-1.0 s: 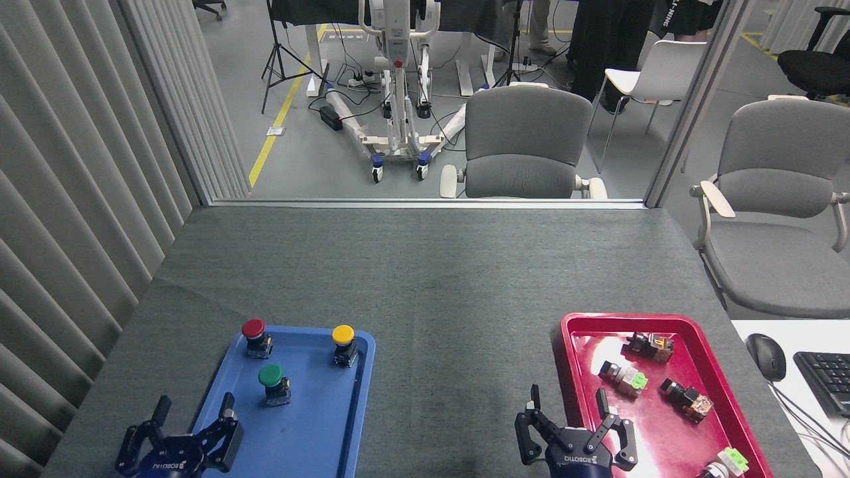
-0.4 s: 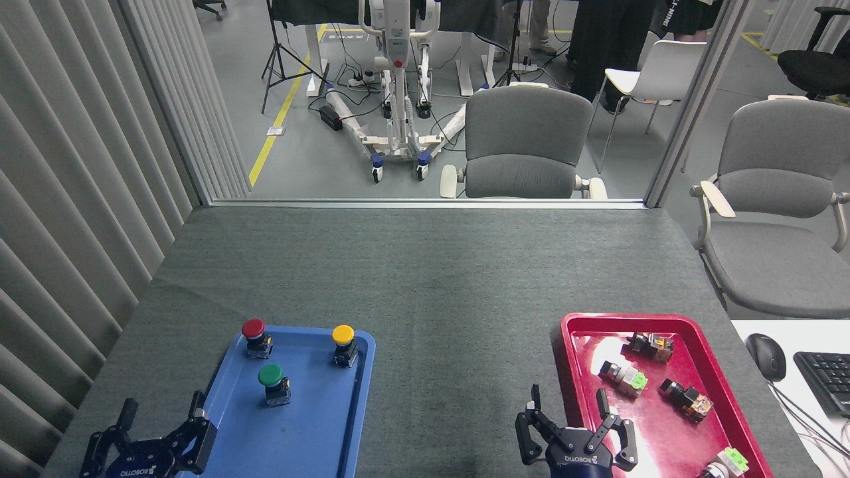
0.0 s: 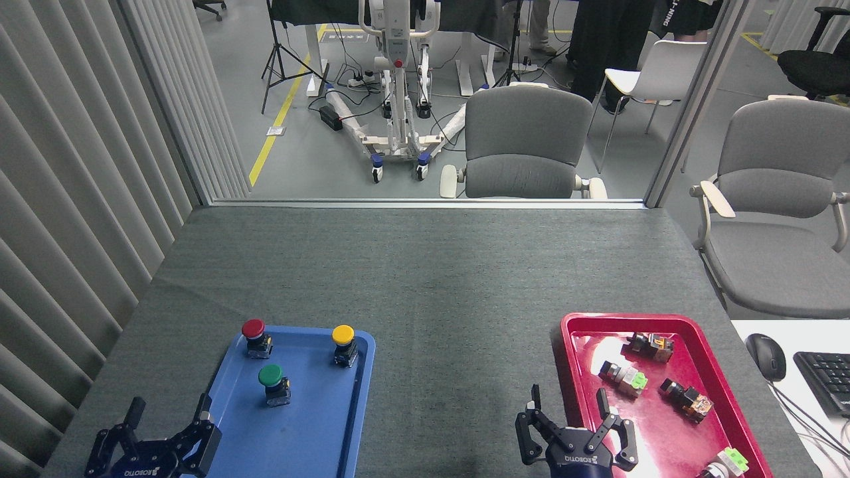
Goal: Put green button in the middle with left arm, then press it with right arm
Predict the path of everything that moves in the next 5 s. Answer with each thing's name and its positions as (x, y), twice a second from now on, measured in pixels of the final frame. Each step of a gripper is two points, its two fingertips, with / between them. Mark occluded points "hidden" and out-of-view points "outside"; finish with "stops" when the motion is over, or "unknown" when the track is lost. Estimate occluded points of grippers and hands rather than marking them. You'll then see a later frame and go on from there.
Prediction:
green push button: (274, 385) (274, 385) (274, 385) (274, 385) (274, 385) (274, 385) (274, 385) (274, 385) (274, 385) (290, 372) (416, 368)
robot's left gripper: (140, 393)/(201, 389) (145, 396)/(206, 393) (145, 398)/(205, 395) (146, 400)/(205, 397) (190, 402)/(245, 403) (231, 394)/(281, 398) (246, 382)/(291, 386) (250, 375)/(294, 379) (267, 367)/(279, 368) (281, 360)/(281, 360) (434, 351)/(434, 351)

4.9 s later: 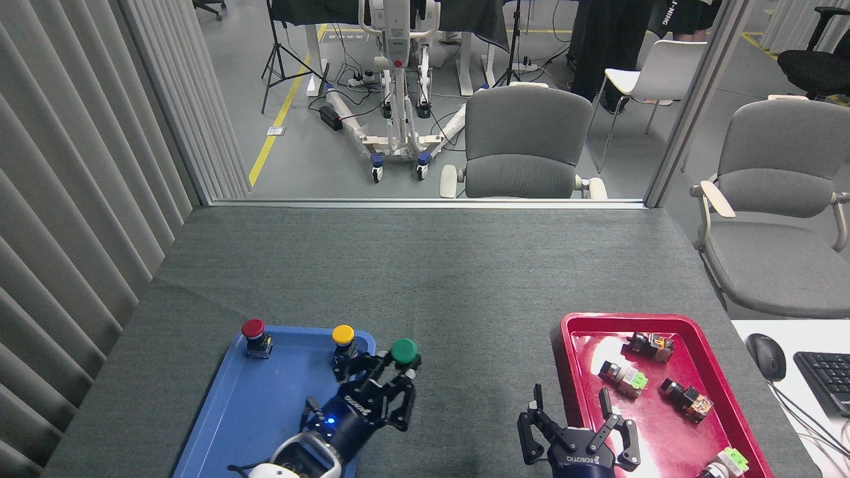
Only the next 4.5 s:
green push button: (404, 361) (480, 403) (488, 415) stops
robot's left gripper: (412, 345)/(412, 345) (490, 388)/(491, 388) (473, 384)/(512, 421) (461, 366)/(503, 400) (304, 372)/(356, 382) (249, 399)/(304, 402) (241, 401)/(297, 403) (218, 389)/(275, 389) (205, 389)/(263, 388) (204, 390)/(262, 388)
robot's right gripper: (600, 389)/(540, 385) (603, 389)/(542, 385) (603, 389)/(543, 386) (596, 387)/(541, 385) (530, 379)/(520, 381) (497, 398)/(493, 399) (500, 399)/(490, 401) (560, 379)/(502, 382) (604, 400)/(545, 397) (621, 402)/(561, 400)

